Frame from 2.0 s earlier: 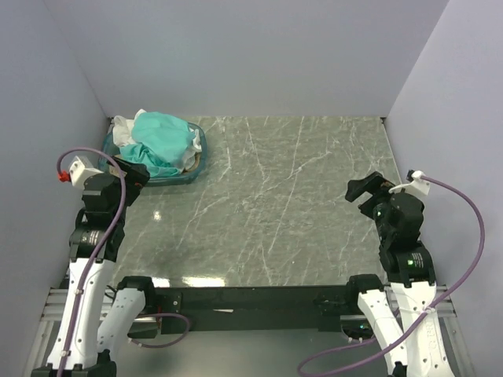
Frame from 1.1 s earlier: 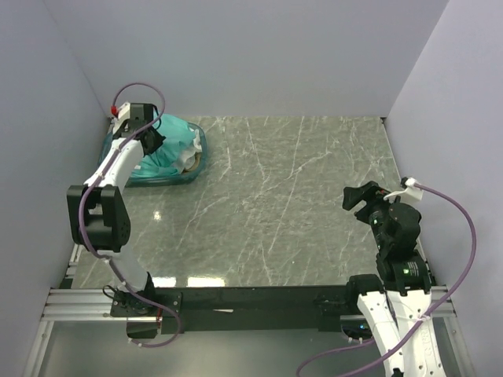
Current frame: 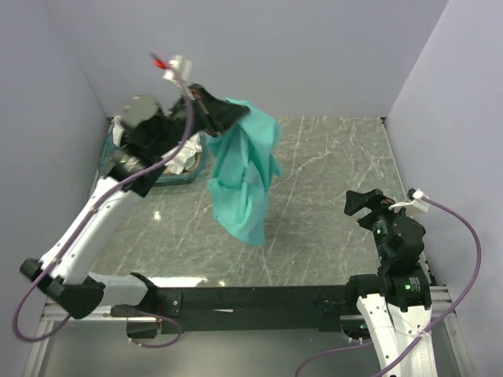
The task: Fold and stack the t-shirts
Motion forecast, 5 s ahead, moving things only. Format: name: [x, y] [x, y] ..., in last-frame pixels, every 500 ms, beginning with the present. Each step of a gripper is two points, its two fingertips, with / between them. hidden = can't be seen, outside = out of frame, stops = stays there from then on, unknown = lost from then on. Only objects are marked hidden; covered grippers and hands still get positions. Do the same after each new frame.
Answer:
teal t-shirt: [244, 169] [268, 197] [268, 197] [268, 197] [268, 196] [266, 193] [256, 185] [252, 184] [250, 184] [251, 181] [254, 180]
robot's left gripper: [246, 107]/[247, 107] [231, 174]/[255, 170] [261, 227]/[285, 232] [277, 242]/[299, 250] [278, 244]/[293, 249] [266, 244]/[266, 244] [208, 225]/[208, 225] [207, 215]/[207, 215] [206, 214]/[206, 214] [205, 206]/[205, 206] [175, 148]/[175, 148]
robot's right gripper: [349, 190]/[371, 202] [344, 194]/[366, 206] [337, 199]/[358, 212] [344, 197]/[365, 211] [343, 198]/[365, 212] [343, 198]/[364, 211] [321, 206]/[343, 214] [284, 204]/[304, 206] [281, 207]/[292, 209] [291, 195]/[291, 195] [344, 156]/[344, 156]

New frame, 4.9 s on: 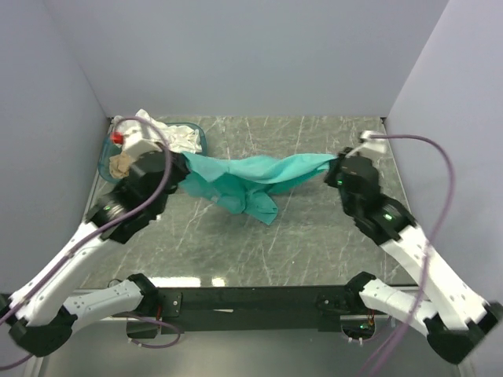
teal t-shirt: [251, 181] [273, 177] [263, 200] [269, 203] [269, 215] [269, 215] [269, 215] [272, 206] [278, 189] stops
robot's left gripper: [183, 155]/[183, 155] [125, 111]/[125, 111] [107, 104]/[107, 104] [210, 90]/[210, 90] [234, 131]/[257, 129] [218, 139]/[244, 134] [223, 175]/[247, 173] [230, 167]/[253, 164] [238, 150]/[259, 145] [237, 134]/[261, 130] [214, 232]/[239, 229]
robot's right gripper: [332, 161]/[332, 161] [414, 150]/[414, 150] [422, 159]/[422, 159] [385, 134]/[385, 134] [338, 143]/[356, 151] [335, 172]/[356, 182] [326, 199]/[346, 208] [324, 181]/[341, 189] [330, 156]/[347, 163] [347, 145]/[367, 155] [348, 203]/[368, 218]

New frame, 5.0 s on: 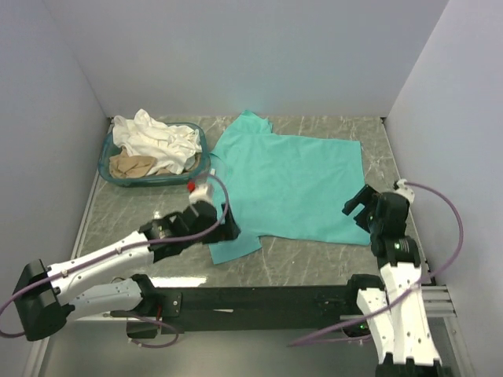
teal t-shirt: [279, 186] [279, 186] [279, 186] [279, 186] [280, 185] [281, 184] [281, 182] [283, 173] [282, 170] stops
robot's left gripper: [214, 233]/[239, 229] [206, 266]/[230, 261] [218, 261]/[219, 261] [222, 254]/[222, 254] [225, 243]/[225, 243] [221, 232]/[221, 232] [222, 220]/[222, 220] [231, 184]/[231, 184] [238, 160]/[238, 160] [226, 149]/[249, 147] [226, 162]/[250, 159]
robot's right gripper: [348, 203]/[368, 218] [349, 205]/[368, 223] [350, 208]/[368, 227] [340, 224]/[355, 244] [343, 234]/[353, 251] [349, 237]/[354, 246] [353, 237]/[353, 237] [357, 218]/[357, 218] [355, 203]/[355, 203] [351, 184]/[362, 194] [345, 186]/[362, 202]

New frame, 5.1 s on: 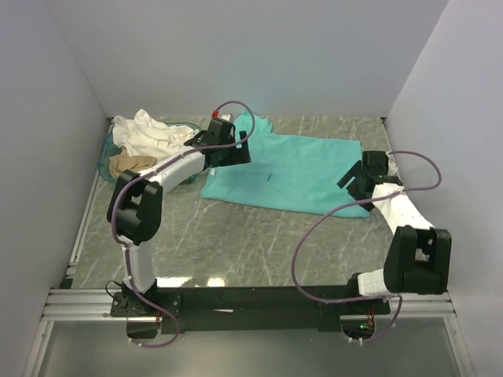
teal t-shirt: [282, 169] [283, 169] [279, 199] stops
robot's left gripper: [227, 163]/[250, 160] [225, 191]/[247, 185] [223, 231]/[247, 224] [223, 184]/[249, 176] [216, 139]/[239, 131] [211, 141]/[233, 135] [219, 145]/[229, 143] [224, 145]/[224, 145] [225, 145]/[225, 145] [228, 143]/[228, 143] [231, 143]/[231, 143]
robot's right gripper: [343, 187]/[360, 203] [333, 201]/[350, 215] [339, 221]/[357, 238] [349, 199]/[369, 215] [349, 198]/[369, 214] [347, 196]/[367, 212] [347, 196]/[367, 212] [347, 196]/[367, 212] [350, 167]/[369, 183] [348, 143]/[363, 152] [340, 149]/[353, 153]

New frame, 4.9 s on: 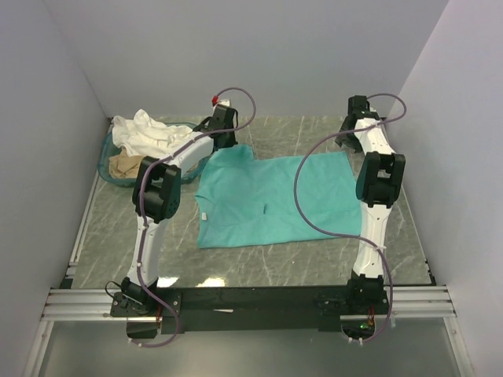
teal t-shirt: [279, 200] [279, 200] [279, 200] [280, 201] [282, 207] [283, 211] [283, 213] [284, 214] [284, 214] [289, 208] [297, 204]
robot's left gripper: [230, 143]/[230, 143] [230, 146]/[230, 146] [231, 146]/[231, 146] [233, 157]/[233, 157] [229, 177]/[229, 177] [225, 188]/[225, 188] [221, 195]/[221, 195] [205, 222]/[230, 218] [225, 214]/[250, 211] [236, 214]/[260, 211] [265, 155]/[286, 153]
robot's right gripper: [341, 146]/[354, 152] [342, 151]/[344, 151] [343, 155]/[343, 155] [347, 156]/[347, 156] [359, 163]/[359, 163] [362, 177]/[362, 177] [365, 181]/[365, 181] [360, 198]/[376, 209] [337, 183]/[357, 195] [320, 192]/[338, 203] [292, 228]/[311, 236]

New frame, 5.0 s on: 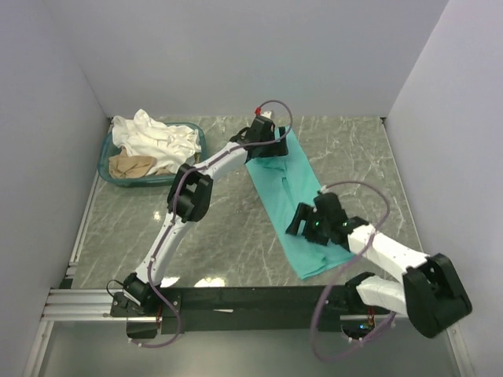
teal t-shirt: [297, 204] [289, 205] [283, 200] [282, 200] [282, 200] [282, 200] [282, 200] [282, 200] [282, 193] [282, 178] [282, 172]
robot's left gripper: [266, 155]/[287, 153] [280, 152]/[298, 146] [273, 147]/[291, 138] [259, 112]/[282, 105] [237, 239]/[263, 239] [249, 271]/[262, 271] [251, 271]/[256, 271] [255, 268]/[255, 268] [260, 253]/[260, 253] [265, 203]/[265, 203] [261, 179]/[261, 179]
robot's right gripper: [287, 232]/[306, 239] [264, 251]/[284, 255] [263, 241]/[285, 244] [286, 228]/[310, 234] [297, 254]/[321, 259] [303, 260]/[323, 268] [306, 263]/[323, 271] [310, 267]/[315, 269] [311, 249]/[311, 249] [315, 204]/[315, 204] [311, 173]/[311, 173]

